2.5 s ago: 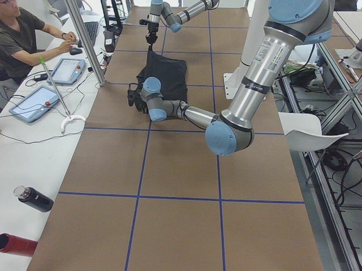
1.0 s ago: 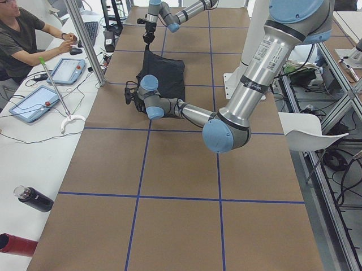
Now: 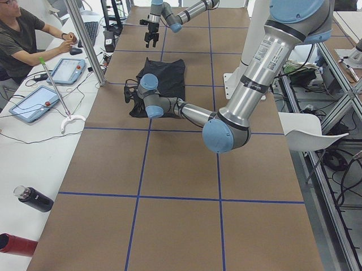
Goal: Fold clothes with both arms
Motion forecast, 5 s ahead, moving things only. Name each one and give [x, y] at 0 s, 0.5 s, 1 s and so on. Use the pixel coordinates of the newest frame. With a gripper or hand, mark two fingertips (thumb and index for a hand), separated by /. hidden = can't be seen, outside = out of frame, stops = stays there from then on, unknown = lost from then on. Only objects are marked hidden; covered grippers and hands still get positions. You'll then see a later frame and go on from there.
black garment: [160, 89] [160, 89] [160, 89] [160, 89] [160, 89] [160, 89] [160, 88] [161, 88] [175, 83] [190, 78] [192, 78]
robot's left gripper: [140, 110]/[138, 96] [140, 100]/[139, 86] [141, 97]/[140, 82] [141, 97]/[140, 83] [141, 98]/[140, 83] [141, 98]/[140, 84] [141, 97]/[140, 83] [141, 98]/[140, 84] [141, 99]/[140, 85] [142, 101]/[141, 86] [145, 101]/[144, 87]
robot's right gripper: [149, 48]/[155, 47] [166, 51]/[172, 50] [181, 59]/[185, 57] [184, 63]/[188, 60] [182, 61]/[186, 59] [182, 63]/[186, 61] [182, 63]/[184, 62] [184, 56]/[184, 56] [203, 54]/[203, 54] [231, 54]/[231, 54] [228, 54]/[228, 54]

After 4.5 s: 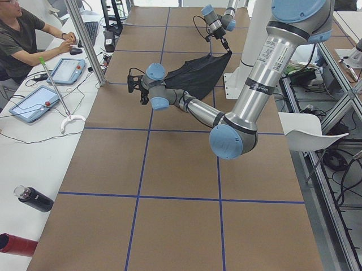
black garment: [191, 77] [192, 78] [193, 79] [195, 80] [195, 80] [195, 80] [194, 80] [190, 82] [187, 84] [179, 86] [172, 87]
robot's left gripper: [142, 101]/[141, 87] [146, 101]/[145, 87] [162, 98]/[160, 84] [180, 99]/[177, 85] [187, 106]/[184, 94] [188, 110]/[184, 99] [189, 109]/[186, 99] [186, 104]/[186, 104] [169, 104]/[169, 104] [150, 100]/[150, 100] [136, 98]/[136, 98]
robot's right gripper: [232, 54]/[232, 54] [226, 54]/[227, 54] [206, 50]/[209, 49] [193, 47]/[197, 47] [191, 46]/[195, 46] [191, 46]/[195, 46] [191, 46]/[195, 46] [191, 46]/[195, 46] [190, 46]/[194, 46] stops

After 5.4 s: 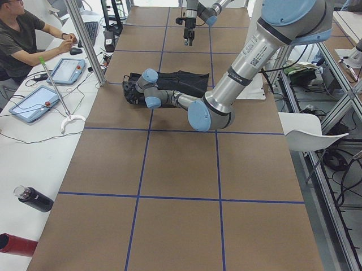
robot's left gripper: [131, 100]/[131, 100] [127, 103]/[127, 97] [122, 106]/[122, 93] [130, 112]/[132, 98] [133, 114]/[135, 101] stops
robot's right gripper: [187, 45]/[191, 46] [186, 46]/[190, 46] [185, 51]/[187, 50] [190, 62]/[189, 58] [196, 71]/[193, 65] [201, 75]/[197, 68] [203, 77]/[199, 69] [203, 77]/[199, 70] [203, 77]/[199, 69] [201, 75]/[197, 68] [197, 72]/[193, 64]

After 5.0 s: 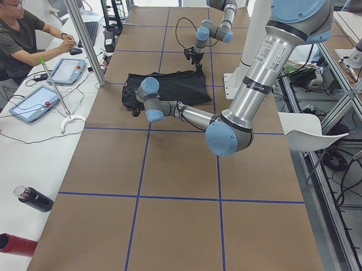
bystander's hand: outside outside outside outside outside outside outside outside [350, 27]/[353, 30] [344, 25]/[346, 28] [335, 21]/[338, 23]
robot's right gripper: [197, 73]/[194, 65] [194, 70]/[191, 62] [193, 70]/[189, 62] [193, 74]/[188, 66] [193, 75]/[189, 67] [192, 75]/[188, 67] [188, 72]/[184, 64] [187, 69]/[183, 61] [183, 67]/[180, 60] [178, 73]/[175, 65] [178, 76]/[175, 67]

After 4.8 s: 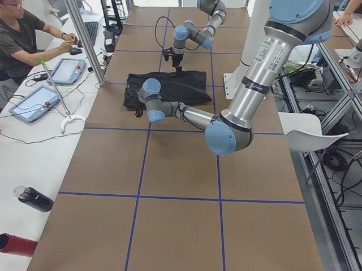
bystander's hand: [335, 23]/[338, 25] [335, 17]/[338, 19] [335, 11]/[338, 13] outside outside outside outside outside outside outside outside
robot's right gripper: [178, 75]/[175, 67] [178, 76]/[175, 68] [179, 76]/[176, 68] [178, 74]/[175, 66] [176, 69]/[174, 61] [174, 65]/[172, 58] [168, 66]/[166, 59] [159, 73]/[157, 64] [158, 74]/[156, 65] [157, 72]/[155, 64] [155, 67]/[153, 59]

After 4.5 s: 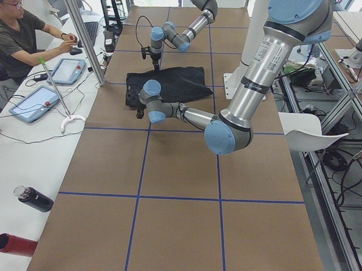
robot's left gripper: [138, 115]/[139, 102] [137, 111]/[139, 98] [136, 106]/[138, 93] [140, 94]/[142, 80] [159, 89]/[158, 74] [187, 93]/[184, 79] [204, 97]/[200, 85] [210, 97]/[205, 87] [212, 96]/[208, 87] stops
robot's right gripper: [157, 72]/[155, 64] [155, 67]/[153, 59] [152, 63]/[150, 56] [150, 60]/[149, 55] [159, 52]/[159, 48] [169, 44]/[169, 42] [171, 42]/[171, 40] stops

